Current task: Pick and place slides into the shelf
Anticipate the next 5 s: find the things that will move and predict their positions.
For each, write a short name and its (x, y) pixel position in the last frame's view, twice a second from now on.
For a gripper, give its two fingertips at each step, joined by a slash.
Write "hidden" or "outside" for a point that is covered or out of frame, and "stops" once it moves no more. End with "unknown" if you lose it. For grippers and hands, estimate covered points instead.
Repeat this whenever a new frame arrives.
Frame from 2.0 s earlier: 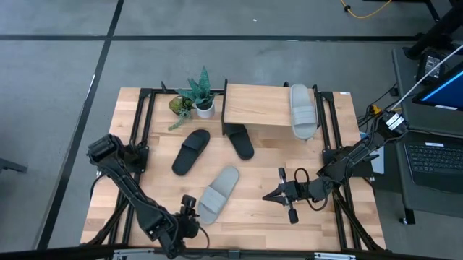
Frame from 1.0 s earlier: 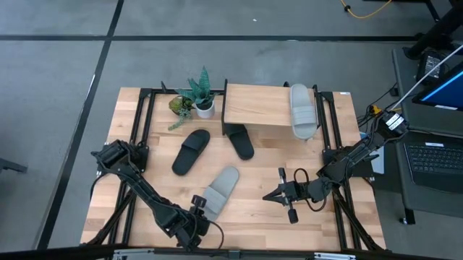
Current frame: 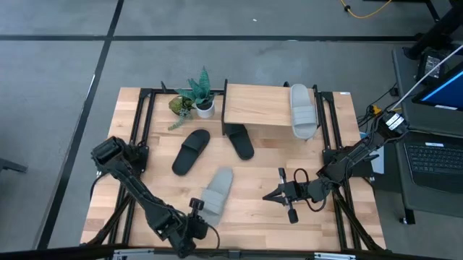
light grey slide sandal: (216, 196) (212, 199) (212, 189) (218, 166) (225, 145) (253, 147) (234, 201) (231, 204) stops
robot's left gripper: (205, 225)/(205, 225) (202, 221)/(202, 221) (203, 211)/(203, 211) (210, 191)/(210, 191) (220, 165)/(220, 165) (252, 150)/(252, 150) (254, 147)/(254, 147) (231, 177)/(231, 177) (212, 205)/(212, 205) (209, 207)/(209, 207) (207, 203)/(207, 204)
robot's right gripper: (263, 200)/(263, 199) (264, 202)/(264, 201) (263, 196)/(263, 196) (265, 183)/(265, 183) (279, 167)/(279, 167) (283, 170)/(283, 170) (283, 173)/(283, 173) stops

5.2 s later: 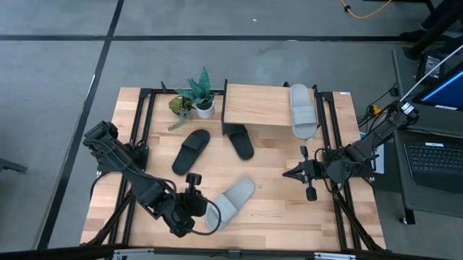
light grey slide sandal: (231, 204) (231, 204) (231, 204) (231, 204) (231, 204) (231, 204) (231, 204) (231, 204) (231, 203) (230, 199) (230, 193)
robot's left gripper: (207, 199)/(206, 202) (208, 188)/(207, 198) (211, 203)/(209, 213) (209, 220)/(207, 231) (211, 228)/(209, 239) (212, 229)/(209, 239) (212, 224)/(208, 233) (213, 218)/(209, 226) (213, 219)/(210, 227) (214, 222)/(213, 224) (217, 218)/(217, 219)

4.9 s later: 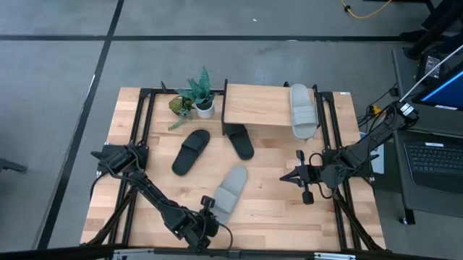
light grey slide sandal: (229, 196) (234, 183) (240, 170) (253, 145) (269, 124) (271, 109) (272, 111) (274, 116) (277, 109) (274, 110) (273, 112)
robot's left gripper: (215, 219)/(215, 219) (219, 216)/(219, 216) (227, 201)/(227, 201) (241, 173)/(241, 173) (264, 149)/(264, 149) (266, 131)/(266, 132) (268, 132)/(268, 132) (270, 135)/(270, 135) (273, 129)/(273, 129) (270, 130)/(270, 130) (270, 134)/(270, 134)
robot's right gripper: (280, 180)/(280, 180) (280, 180)/(280, 180) (281, 183)/(281, 183) (294, 174)/(294, 174) (301, 165)/(301, 164) (301, 166)/(301, 165) (301, 166)/(301, 166) (298, 170)/(298, 169) stops

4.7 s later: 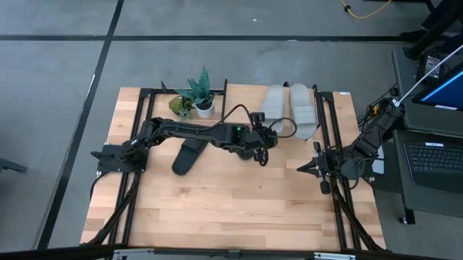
robot's left gripper: (270, 133)/(270, 133) (271, 135)/(271, 136) (273, 136)/(273, 138) (275, 135)/(275, 139) (280, 138)/(280, 144) (266, 135)/(266, 136) (261, 135)/(261, 135) (261, 135)/(261, 135) (266, 135)/(266, 135) (267, 135)/(267, 135) (270, 138)/(270, 138)

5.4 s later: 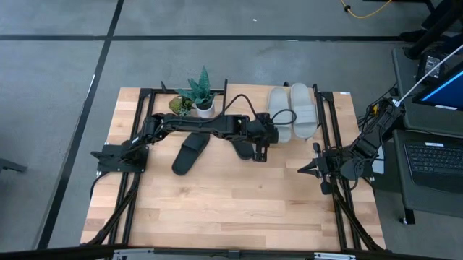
robot's left gripper: (273, 140)/(273, 140) (274, 141)/(274, 141) (255, 137)/(255, 137) (234, 141)/(234, 141) (216, 153)/(216, 153) (206, 161)/(206, 161) (197, 160)/(197, 160) (197, 160)/(197, 160) (196, 163)/(196, 163) stops
robot's right gripper: (298, 172)/(298, 171) (298, 172)/(298, 171) (298, 172)/(298, 172) (300, 162)/(299, 162) (289, 168)/(289, 168) (266, 171)/(266, 171) (254, 160)/(254, 160) (252, 170)/(252, 170) (244, 175)/(244, 175) (242, 169)/(242, 163) (246, 166)/(246, 158)

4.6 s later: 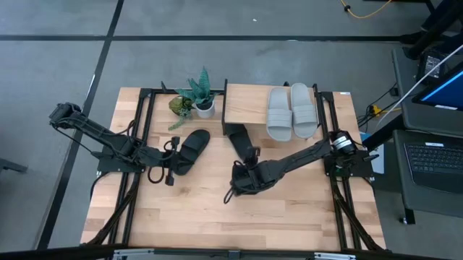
black slide sandal: (238, 137) (238, 137) (238, 137) (238, 137) (238, 137) (238, 137) (240, 138) (243, 143) (245, 152) (244, 159) (244, 154)
robot's right gripper: (244, 168)/(245, 161) (246, 166)/(246, 159) (246, 164)/(246, 157) (246, 162)/(246, 155) (246, 163)/(247, 156) (247, 162)/(247, 155) (246, 159)/(246, 158) (251, 158)/(251, 157) (248, 172)/(248, 171) (245, 189)/(245, 189) (247, 181)/(247, 180)

